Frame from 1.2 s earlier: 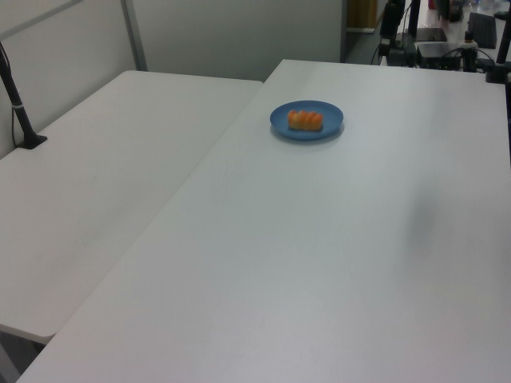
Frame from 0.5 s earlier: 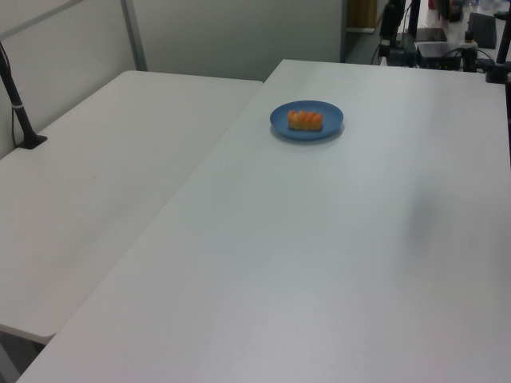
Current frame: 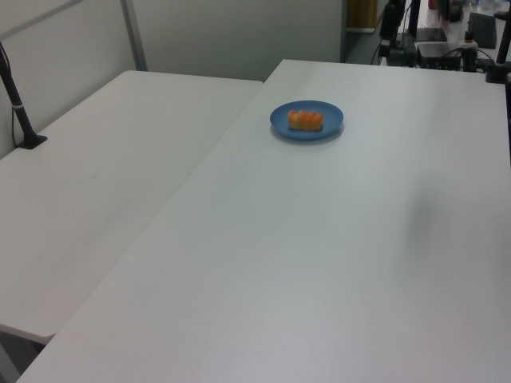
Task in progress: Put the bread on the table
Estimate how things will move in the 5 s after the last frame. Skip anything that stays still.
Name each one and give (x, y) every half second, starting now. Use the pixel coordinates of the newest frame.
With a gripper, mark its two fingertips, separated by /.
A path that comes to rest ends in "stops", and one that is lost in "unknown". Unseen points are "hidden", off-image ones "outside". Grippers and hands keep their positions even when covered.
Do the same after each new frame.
golden bread loaf: (305, 120) (305, 120) (305, 120) (305, 120) (305, 120) (305, 120) (305, 120) (304, 121) (303, 103) (299, 77) (285, 74)
gripper: (389, 45)/(383, 57) (384, 54)/(378, 66) (366, 54)/(357, 66) (347, 52)/(335, 64) (333, 62)/(323, 75) (318, 84)/(307, 99) (311, 102)/(302, 118) (308, 111)/(300, 126) (302, 119)/(299, 125) (299, 75)/(296, 81) (285, 75)/(280, 81)

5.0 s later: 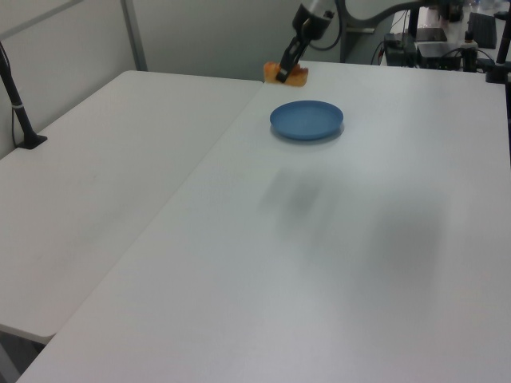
golden bread loaf: (285, 74) (268, 126) (260, 191) (250, 246) (242, 259) (237, 267) stops
gripper: (285, 75)/(280, 80) (268, 123)/(262, 130) (259, 191)/(253, 200) (251, 242)/(245, 252) (240, 259)/(234, 270) (241, 254)/(229, 274) (240, 234)/(223, 260) (270, 145)/(247, 165) (340, 93)/(314, 107) (394, 55)/(367, 65) (394, 52)/(382, 63)

